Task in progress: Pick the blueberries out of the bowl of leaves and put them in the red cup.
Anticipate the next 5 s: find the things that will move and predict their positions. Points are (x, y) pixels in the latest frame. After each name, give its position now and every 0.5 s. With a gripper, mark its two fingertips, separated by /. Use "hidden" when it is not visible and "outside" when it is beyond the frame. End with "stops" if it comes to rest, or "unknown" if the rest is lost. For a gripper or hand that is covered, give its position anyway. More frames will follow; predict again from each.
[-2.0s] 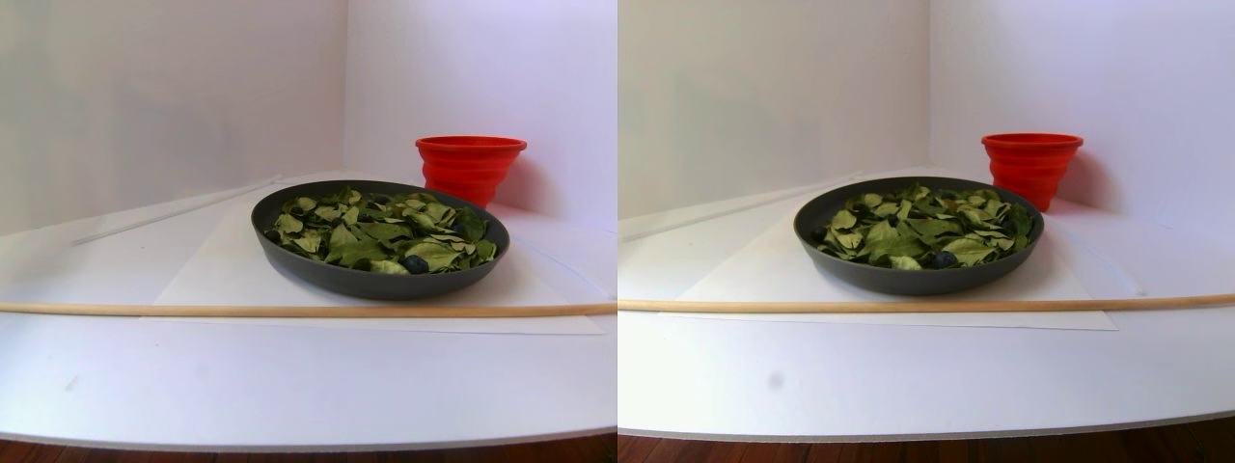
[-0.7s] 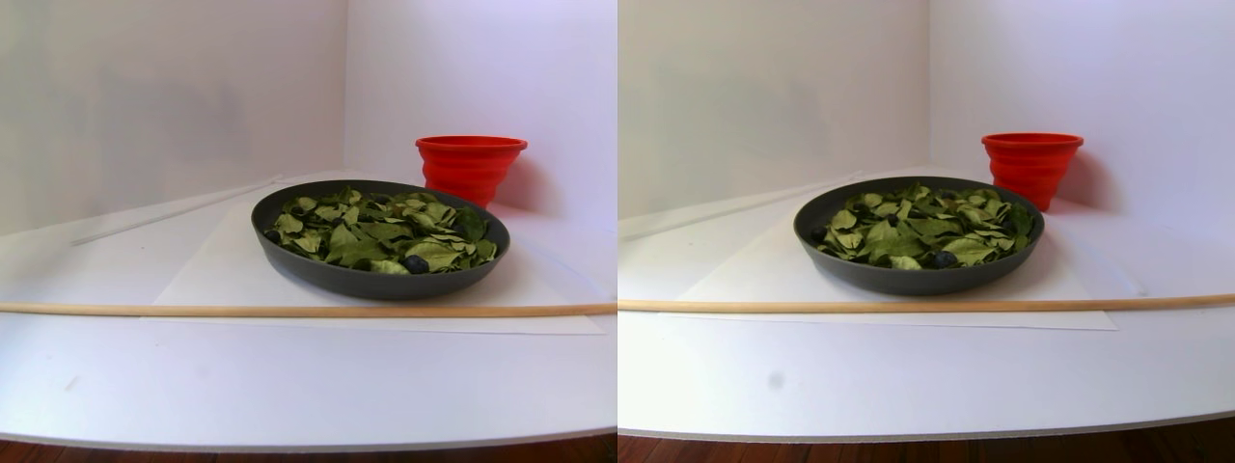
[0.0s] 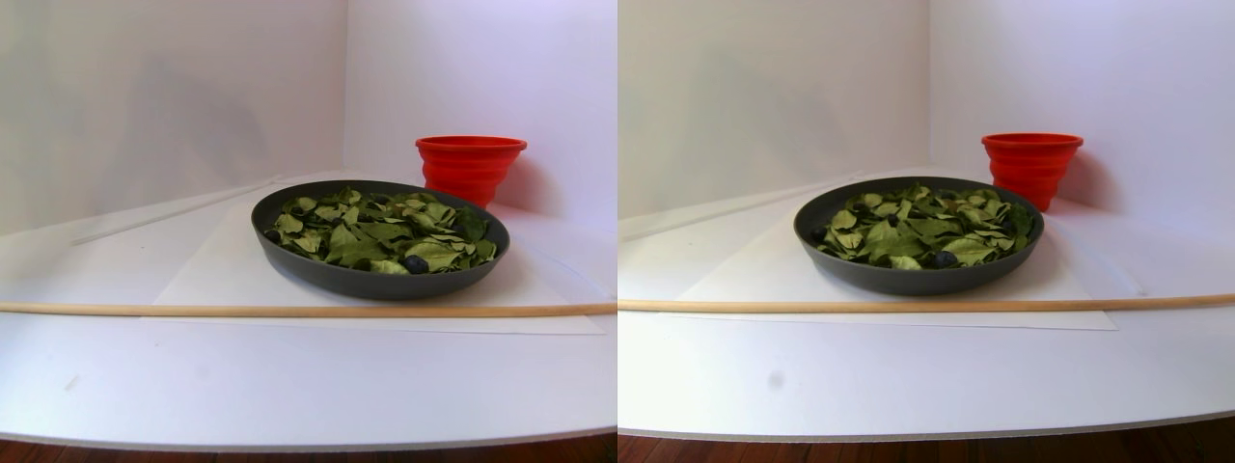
black gripper with pink fingertips: outside outside outside outside (328, 14)/(370, 6) (325, 36)/(367, 29) (322, 64)/(363, 59) (318, 93)/(359, 89) (321, 130)/(359, 126) (322, 160)/(359, 158) (322, 179)/(359, 176)

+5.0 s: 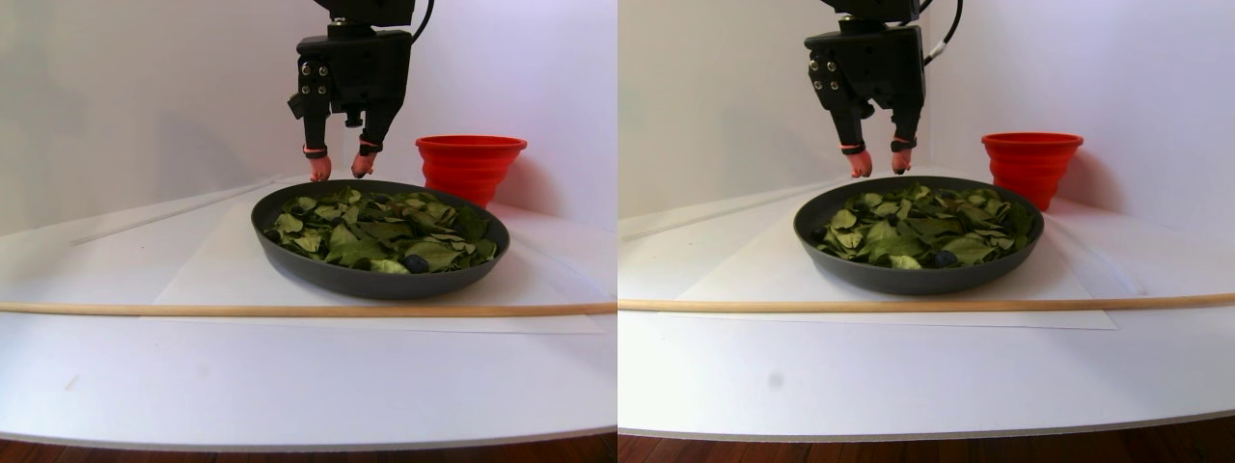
black gripper with pink fingertips: (322, 179)/(359, 176) (322, 189)/(359, 185) (322, 200)/(359, 196) (322, 210)/(358, 206) (323, 217)/(356, 213) (326, 221)/(359, 217) stops

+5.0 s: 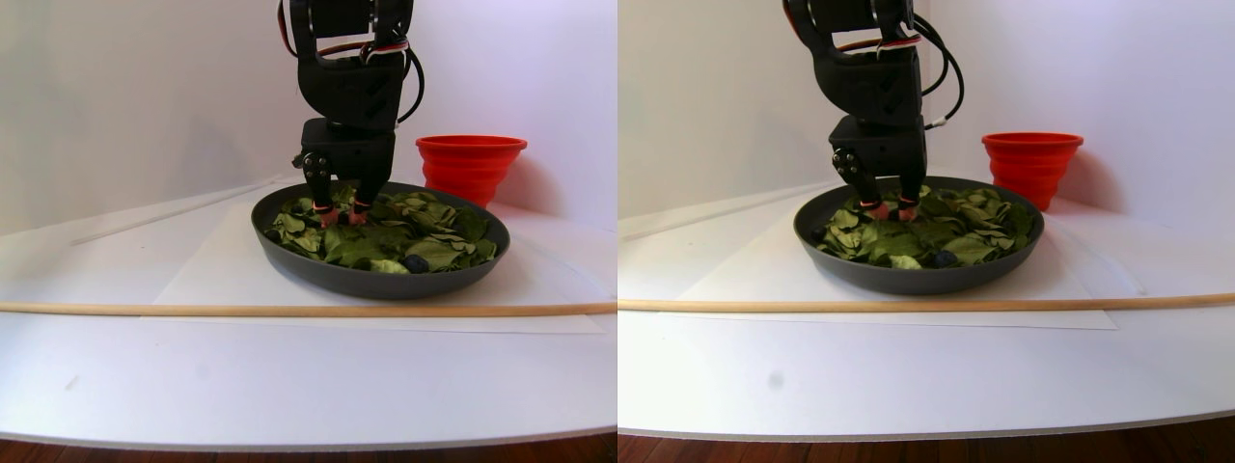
dark blueberry: (343, 218) (343, 208) (355, 195) (374, 180) (391, 169) (406, 161) (419, 148) (433, 135) (447, 125) (461, 116) hidden
black gripper with pink fingertips: (332, 222)/(353, 220) (332, 212)/(353, 210) (343, 199)/(365, 197) (363, 184)/(385, 180) (380, 172)/(403, 168) (394, 163)/(417, 159) (408, 150)/(430, 146) (421, 137)/(443, 133) (436, 128)/(458, 123) (450, 120)/(473, 114) (445, 123)/(474, 117)

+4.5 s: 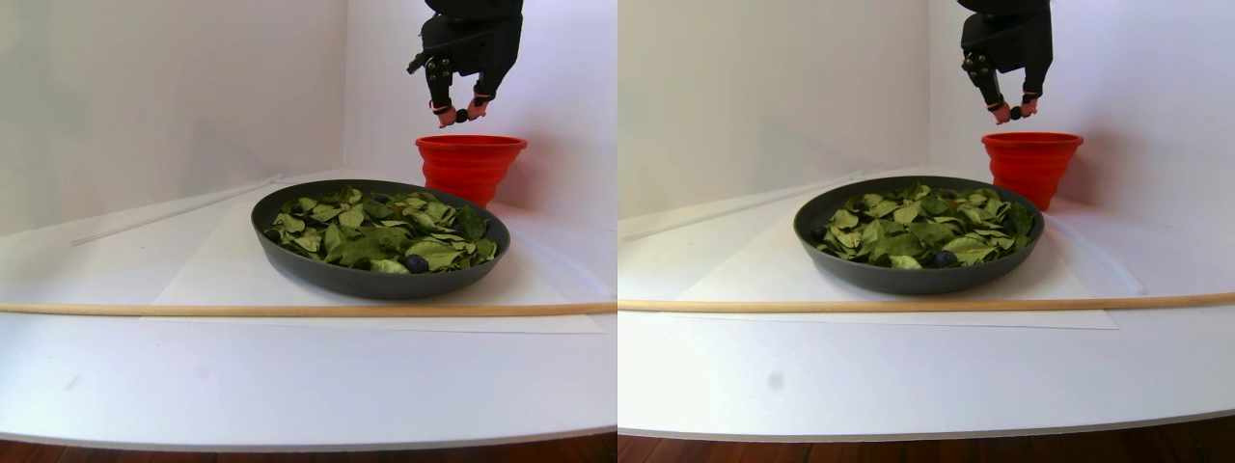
black gripper with pink fingertips: (450, 120)/(473, 114) (445, 123)/(474, 117) (440, 127)/(475, 120) (434, 127)/(469, 122) (421, 129)/(455, 123) (413, 131)/(450, 123) (393, 137)/(426, 132) (382, 150)/(417, 145) (374, 167)/(409, 163) (372, 173)/(407, 169) (370, 179)/(405, 176)

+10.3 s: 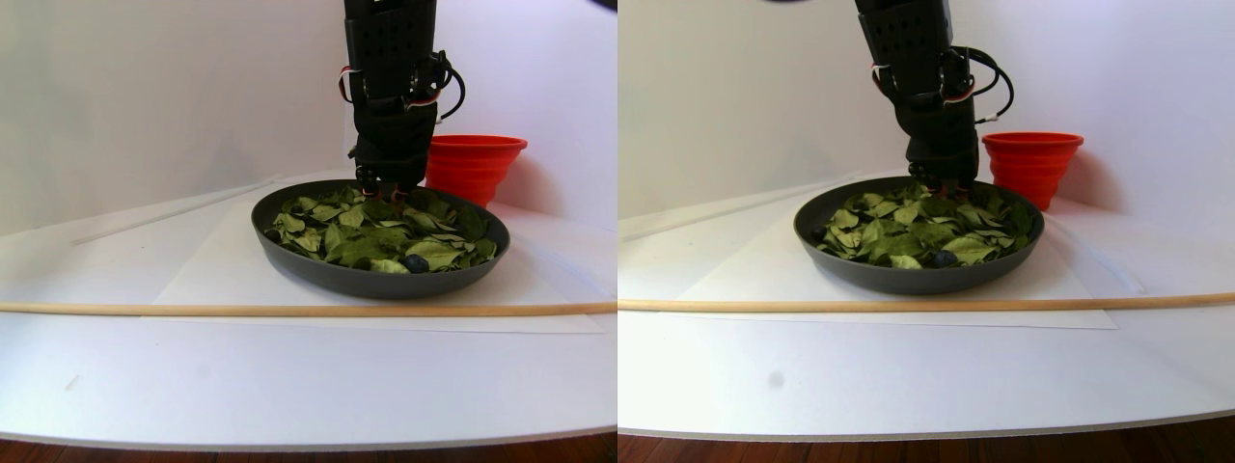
dark blueberry: hidden hidden (386, 186) (386, 180) (392, 169) (404, 150) (419, 135) (435, 123) (451, 111) hidden hidden
black gripper with pink fingertips: (372, 199)/(394, 197) (374, 195)/(396, 193) (375, 188)/(397, 185) (376, 182)/(397, 178) (381, 171)/(402, 167) (392, 152)/(413, 148) (407, 138)/(429, 134) (423, 126)/(446, 121) (439, 115)/(462, 109) (445, 113)/(471, 108) (443, 119)/(475, 113)

